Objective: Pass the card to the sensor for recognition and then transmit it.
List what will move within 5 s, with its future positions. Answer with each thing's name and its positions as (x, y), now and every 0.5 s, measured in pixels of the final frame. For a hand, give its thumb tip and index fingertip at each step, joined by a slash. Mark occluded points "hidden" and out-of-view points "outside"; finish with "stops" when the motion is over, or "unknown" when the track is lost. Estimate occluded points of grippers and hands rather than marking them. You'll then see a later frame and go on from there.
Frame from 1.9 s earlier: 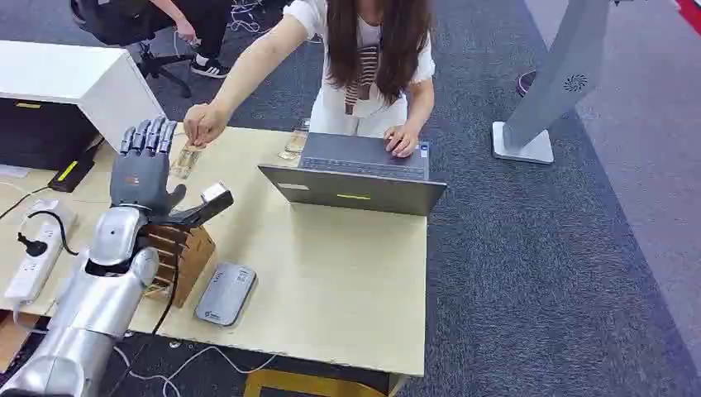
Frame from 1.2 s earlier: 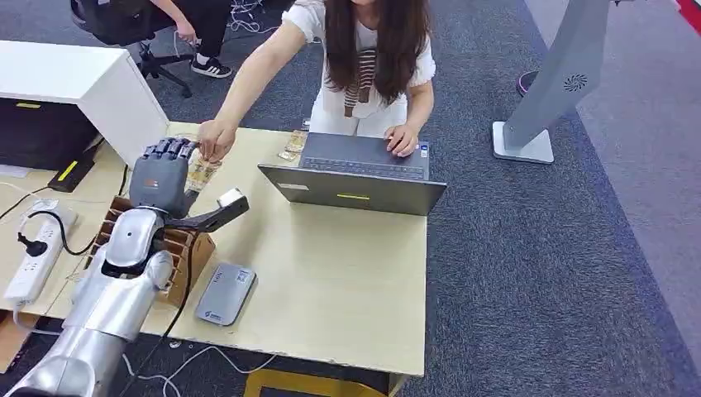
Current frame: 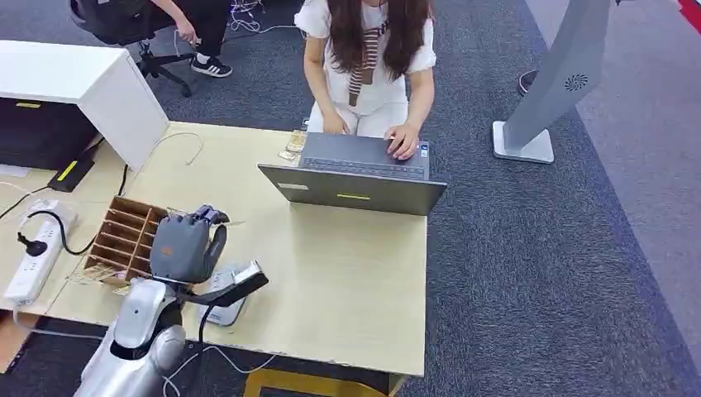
gold patterned card: (225, 224) (225, 270) (218, 276) (215, 264) (212, 252) (203, 209) (181, 146) (172, 119) (180, 115) (241, 124) (280, 134)
five-fingered robot hand: (222, 227)/(225, 218) (218, 271)/(219, 262) (211, 279)/(214, 269) (209, 267)/(210, 256) (207, 255)/(206, 244) (205, 211)/(206, 201) (184, 149)/(185, 139) (168, 123)/(169, 111) (170, 131)/(171, 95) (195, 175)/(189, 115) (199, 226)/(189, 161)
human hand on the left: (347, 132)/(340, 137) (353, 134)/(346, 139) (353, 134)/(346, 139) (352, 134)/(346, 139) (352, 134)/(345, 139) (333, 99)/(337, 109) (247, 77)/(247, 93) (187, 99)/(183, 112) (181, 109)/(184, 117) (236, 117)/(235, 121) (288, 125)/(283, 129)

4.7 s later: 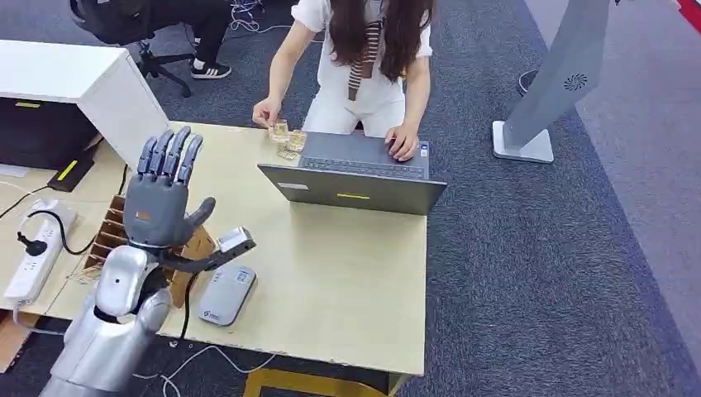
five-fingered robot hand: (210, 201)/(199, 136) (191, 243)/(181, 178) (172, 286)/(164, 220) (153, 328)/(146, 262) (148, 321)/(139, 256) (142, 313)/(133, 249) (138, 312)/(128, 248) (137, 309)/(127, 246) (138, 304)/(128, 242) (135, 297)/(127, 262) (131, 283)/(134, 272)
human hand on the left: (272, 124)/(266, 126) (299, 126)/(294, 130) (327, 128)/(322, 134) (355, 130)/(349, 138) (355, 131)/(349, 138) (356, 131)/(349, 138) (333, 132)/(327, 139) (318, 134)/(313, 140) stops

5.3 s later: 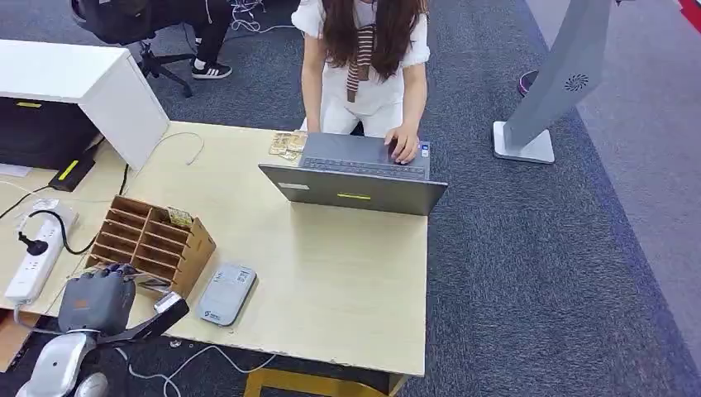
gold patterned card: (147, 281) (146, 253) (129, 191) (150, 132) (165, 127) (180, 123) (195, 118) (247, 131) (278, 144) stops
five-fingered robot hand: (131, 283)/(134, 272) (130, 256)/(131, 246) (118, 192)/(123, 183) (131, 129)/(134, 120) (150, 131)/(152, 114) (169, 132)/(169, 109) (188, 134)/(187, 103) (160, 209)/(109, 162) (96, 282)/(3, 258) outside outside
human hand on the left: (319, 135)/(313, 141) (315, 133)/(310, 139) (285, 89)/(290, 99) (189, 68)/(189, 86) (188, 79)/(189, 97) (187, 89)/(188, 107) (186, 100)/(187, 118) (240, 119)/(237, 127) (288, 136)/(282, 137) (340, 131)/(333, 138) (345, 135)/(340, 141)
human hand on the right: (386, 143)/(392, 157) (386, 143)/(392, 157) (387, 143)/(393, 157) (384, 143)/(391, 157) (384, 141)/(391, 156) (384, 140)/(390, 156) (383, 138)/(390, 156) (383, 138)/(389, 156) (380, 136)/(387, 152) (373, 131)/(380, 139) (371, 136)/(374, 141)

